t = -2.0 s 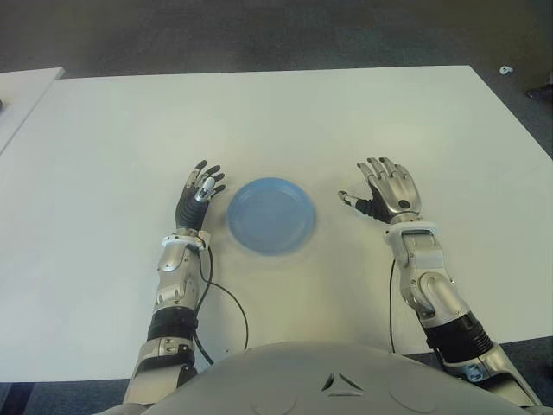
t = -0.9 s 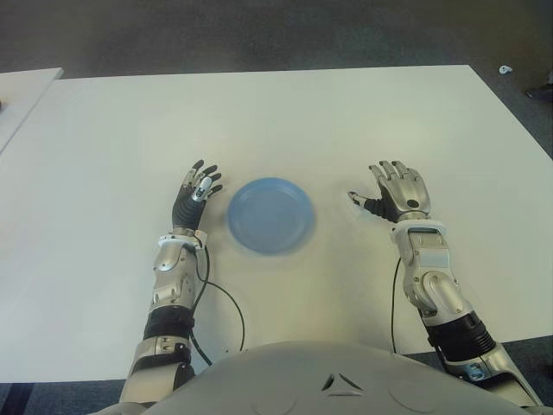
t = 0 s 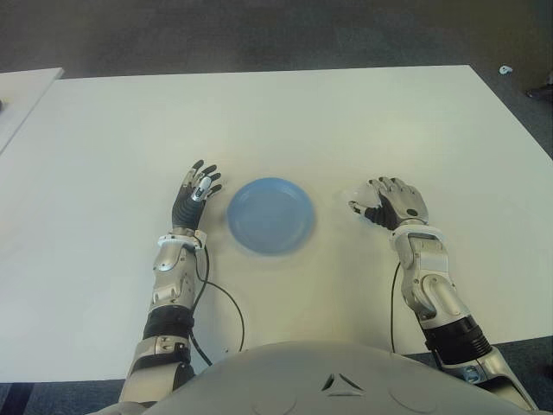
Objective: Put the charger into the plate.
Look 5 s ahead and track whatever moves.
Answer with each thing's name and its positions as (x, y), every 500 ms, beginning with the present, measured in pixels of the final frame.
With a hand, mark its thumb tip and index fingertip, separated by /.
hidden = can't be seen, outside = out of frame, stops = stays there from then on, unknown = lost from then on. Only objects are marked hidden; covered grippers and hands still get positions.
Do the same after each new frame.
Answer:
white charger: (359, 202) (355, 202) (353, 203) (353, 203) (353, 203) (352, 204) (352, 208) (351, 211) (351, 214) (352, 217) (352, 220)
right robot hand: (349, 203)/(369, 182) (347, 207)/(367, 186) (343, 208)/(363, 188) (339, 210)/(362, 189) (339, 210)/(361, 189) (338, 212)/(361, 191) (339, 219)/(361, 194) (339, 226)/(359, 196) (340, 229)/(359, 198) (341, 228)/(361, 197) (341, 225)/(362, 195)

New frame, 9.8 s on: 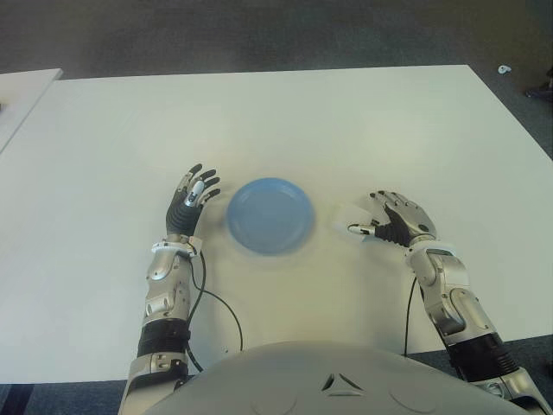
white charger: (353, 222) (353, 222) (354, 215) (355, 214) (354, 214) (353, 212) (352, 211) stops
right robot hand: (348, 228)/(371, 195) (347, 231)/(368, 195) (352, 231)/(369, 199) (355, 233)/(372, 197) (358, 232)/(376, 193) (359, 229)/(377, 190) (360, 226)/(377, 187) (361, 223)/(375, 184) (354, 220)/(364, 182) (350, 221)/(356, 182) (344, 226)/(346, 184)

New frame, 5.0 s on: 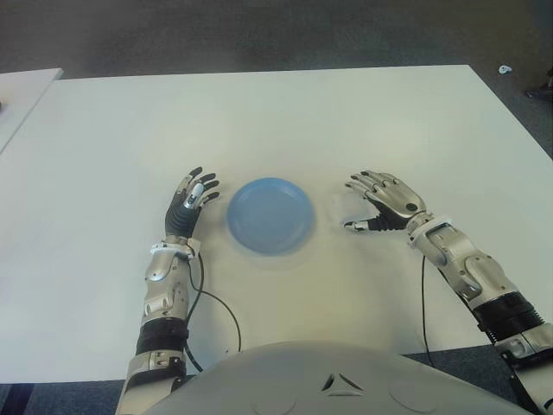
left robot hand: (200, 184)/(201, 168) (201, 185)/(202, 168) (201, 185)/(203, 168) (197, 188)/(200, 170) stops
right robot hand: (344, 226)/(346, 184) (345, 227)/(343, 187) (346, 229)/(341, 190) (352, 231)/(343, 190) (357, 232)/(348, 187) (359, 232)/(350, 186) stops

